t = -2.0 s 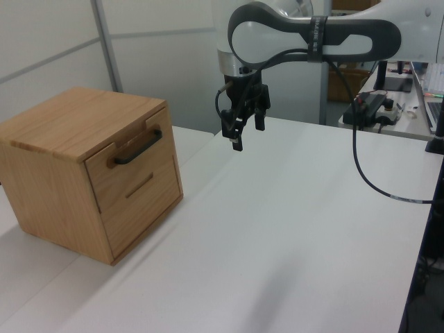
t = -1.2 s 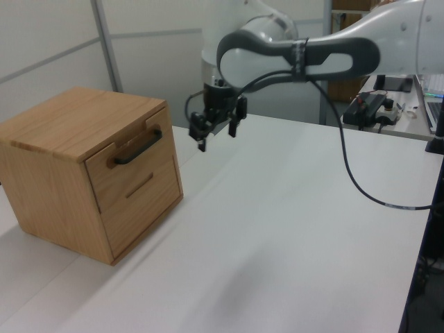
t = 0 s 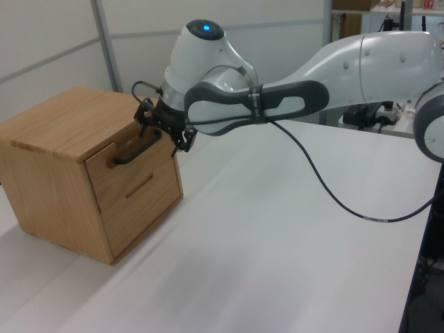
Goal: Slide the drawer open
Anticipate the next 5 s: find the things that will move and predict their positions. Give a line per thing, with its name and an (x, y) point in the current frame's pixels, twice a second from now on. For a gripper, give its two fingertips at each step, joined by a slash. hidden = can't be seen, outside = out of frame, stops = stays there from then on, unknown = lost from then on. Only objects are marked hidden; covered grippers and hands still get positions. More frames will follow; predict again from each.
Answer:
wooden drawer with black handle: (117, 155) (117, 155) (117, 156) (123, 158) (133, 163) (148, 169) (161, 173) (169, 177) (173, 179) stops
gripper: (173, 154)/(144, 135) (158, 161)/(132, 143) (150, 158)/(139, 151) (149, 156)/(147, 155) (166, 161)/(164, 159) (187, 166)/(185, 165) (207, 170)/(204, 169) (217, 175)/(214, 174) (223, 179)/(220, 178) (239, 178)/(216, 170) (257, 163)/(219, 159)

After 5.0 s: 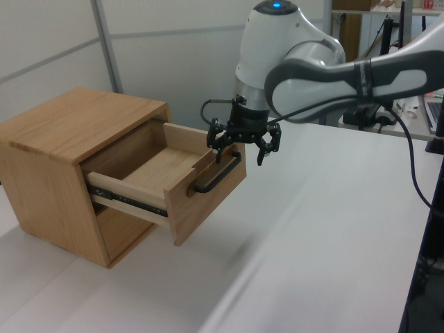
gripper: (258, 163)/(219, 160) (278, 149)/(253, 166) (279, 146)/(264, 166) (278, 148)/(264, 169) (276, 148)/(263, 169) (274, 144)/(260, 165) stops

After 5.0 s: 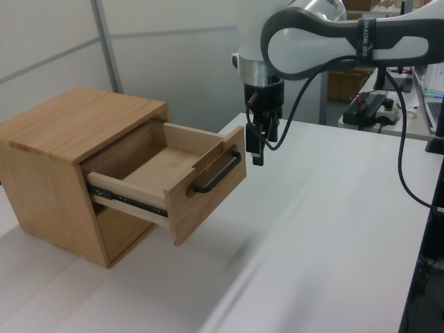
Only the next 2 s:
gripper: (272, 142)/(259, 164) (272, 143)/(258, 165) (269, 147)/(256, 169) stops

